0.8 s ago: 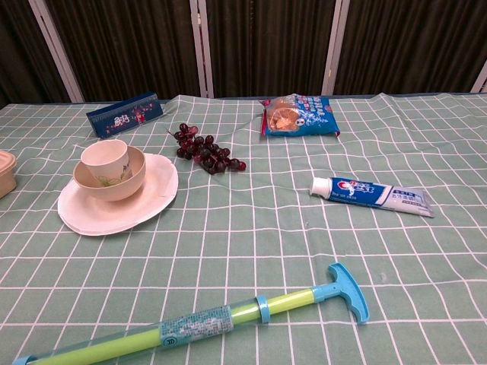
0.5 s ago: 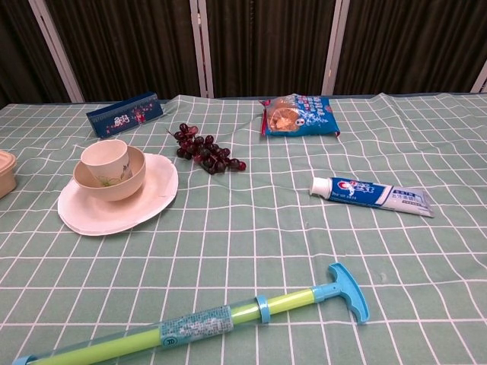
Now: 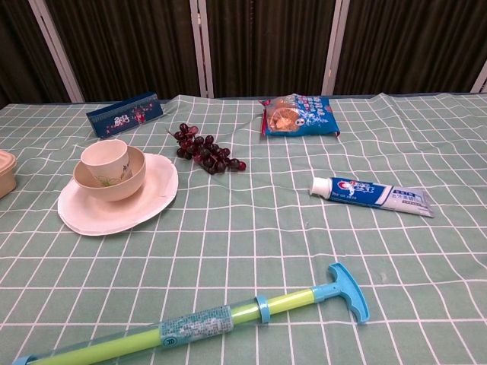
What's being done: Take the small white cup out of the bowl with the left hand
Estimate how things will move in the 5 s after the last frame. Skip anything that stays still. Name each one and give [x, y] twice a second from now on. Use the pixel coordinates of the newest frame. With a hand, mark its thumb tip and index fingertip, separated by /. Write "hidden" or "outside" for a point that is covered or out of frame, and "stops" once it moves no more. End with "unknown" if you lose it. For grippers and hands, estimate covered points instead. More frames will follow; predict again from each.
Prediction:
small white paper cup: [108, 164] [108, 164] [108, 164] [109, 164] [107, 145] [106, 132] [89, 232] [86, 265] [87, 245] [95, 247] [103, 254]
left robot hand: outside [17, 148]/[27, 110] [51, 158]/[58, 131] [89, 169]/[91, 153] [98, 169]/[96, 163] [92, 159]/[89, 153] [56, 260]/[58, 253] [54, 293]/[57, 286] [55, 271]/[58, 265] [53, 264]/[83, 239] [52, 263]/[107, 218]

